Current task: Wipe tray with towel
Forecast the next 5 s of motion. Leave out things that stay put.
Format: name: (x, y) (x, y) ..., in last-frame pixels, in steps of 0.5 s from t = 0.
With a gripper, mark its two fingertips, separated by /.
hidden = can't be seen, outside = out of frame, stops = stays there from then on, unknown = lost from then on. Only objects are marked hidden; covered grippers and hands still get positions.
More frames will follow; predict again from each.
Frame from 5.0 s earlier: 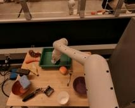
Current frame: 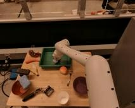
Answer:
green tray: (55, 58) (55, 58) (55, 58) (58, 58) stops
small white towel: (55, 60) (56, 60) (58, 61) (65, 61) (64, 60) (60, 60) (57, 61) (54, 62) (64, 61) (66, 60) (60, 57)
robot's right gripper: (56, 60)/(55, 59) (55, 60)/(55, 60) (59, 61)/(58, 61) (67, 62)/(66, 61) (65, 60)/(65, 60) (57, 59)/(56, 59) (53, 59)/(52, 59) (55, 63)/(54, 63) (65, 63)/(64, 62) (67, 60)/(66, 60) (61, 57)/(60, 56)

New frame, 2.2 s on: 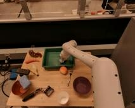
small white towel: (62, 60) (59, 61) (56, 61) (58, 62) (65, 61) (64, 59) (58, 58) (53, 61) (57, 61) (59, 60) (61, 58)
robot's right gripper: (62, 60)/(62, 59) (54, 58)/(53, 58) (53, 61)/(52, 61) (59, 63)/(58, 63) (67, 62)/(66, 62) (65, 58)/(65, 58) (58, 57)/(57, 56) (53, 61)/(52, 60) (58, 63)/(57, 63) (64, 62)/(64, 62) (65, 58)/(64, 58)

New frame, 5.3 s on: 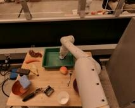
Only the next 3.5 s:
small white towel: (62, 57) (57, 59) (52, 61) (59, 61) (65, 59) (62, 55) (56, 56) (54, 59)
robot's right gripper: (62, 57)/(61, 56) (54, 58)/(54, 57) (53, 62)/(52, 61) (61, 63)/(60, 63) (66, 59)/(65, 59) (63, 55)/(62, 55) (55, 56)/(55, 56) (54, 60)/(54, 59)

